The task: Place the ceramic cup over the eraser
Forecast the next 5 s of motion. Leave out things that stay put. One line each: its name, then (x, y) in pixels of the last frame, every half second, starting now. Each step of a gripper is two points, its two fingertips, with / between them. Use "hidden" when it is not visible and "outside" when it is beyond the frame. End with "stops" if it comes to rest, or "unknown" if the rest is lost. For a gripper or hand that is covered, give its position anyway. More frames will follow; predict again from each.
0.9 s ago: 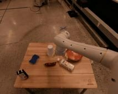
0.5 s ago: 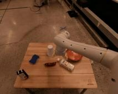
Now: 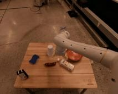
robot's right gripper: (64, 59)/(51, 57) (64, 59)/(52, 57) (64, 59)/(51, 57) (62, 55)/(49, 54) (56, 51)/(43, 51) (52, 49)/(41, 49) (53, 47)/(42, 48) (54, 48)/(43, 49) (53, 48)/(44, 49) (51, 50)/(47, 51) (48, 49)/(47, 49)

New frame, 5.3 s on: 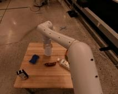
white ceramic cup: (48, 50) (48, 55) (45, 61) (42, 63) (38, 62) (31, 64) (25, 67) (21, 69) (20, 70) (20, 71) (21, 72)
robot's right gripper: (47, 48)/(46, 48) (47, 55)/(46, 55) (41, 60)/(41, 61) (41, 60)/(40, 61) (37, 60)/(36, 61) (29, 62)/(28, 62) (22, 65)/(21, 66) (18, 66)/(18, 67) (16, 68)/(16, 69) (16, 69)/(16, 70) (19, 68)/(13, 76)

